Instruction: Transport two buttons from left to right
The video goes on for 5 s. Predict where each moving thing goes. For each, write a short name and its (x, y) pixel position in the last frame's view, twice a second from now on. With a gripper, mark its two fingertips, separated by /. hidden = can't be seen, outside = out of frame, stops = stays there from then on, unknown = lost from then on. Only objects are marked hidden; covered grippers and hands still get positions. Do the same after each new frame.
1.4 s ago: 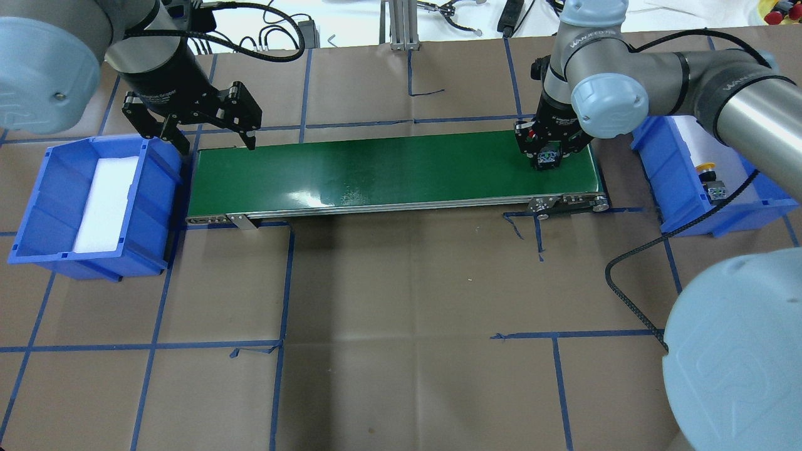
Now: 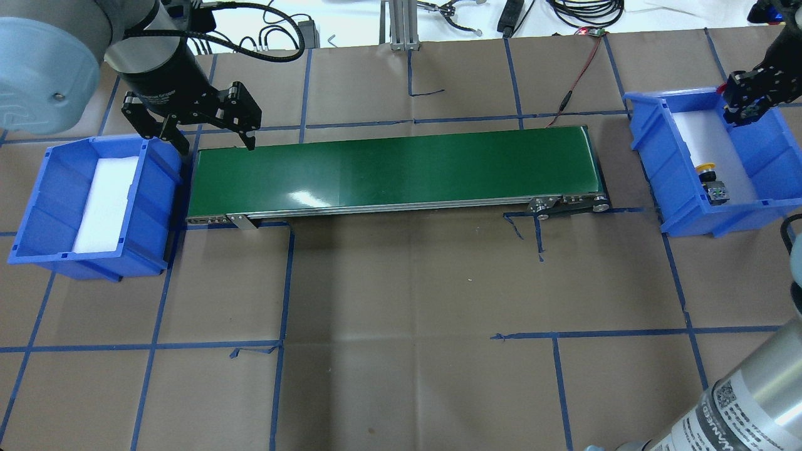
red-capped push button: (734, 104) (706, 120) (698, 128) (693, 134) stops
robot's right gripper: (731, 118)/(753, 116) (701, 132)/(721, 131) (691, 142)/(709, 141) (682, 140)/(711, 139) (689, 118)/(733, 116) (708, 91)/(760, 86) (606, 80)/(666, 80) (499, 124)/(563, 123) (527, 151)/(594, 154) (542, 150)/(609, 154) (541, 150)/(609, 154)

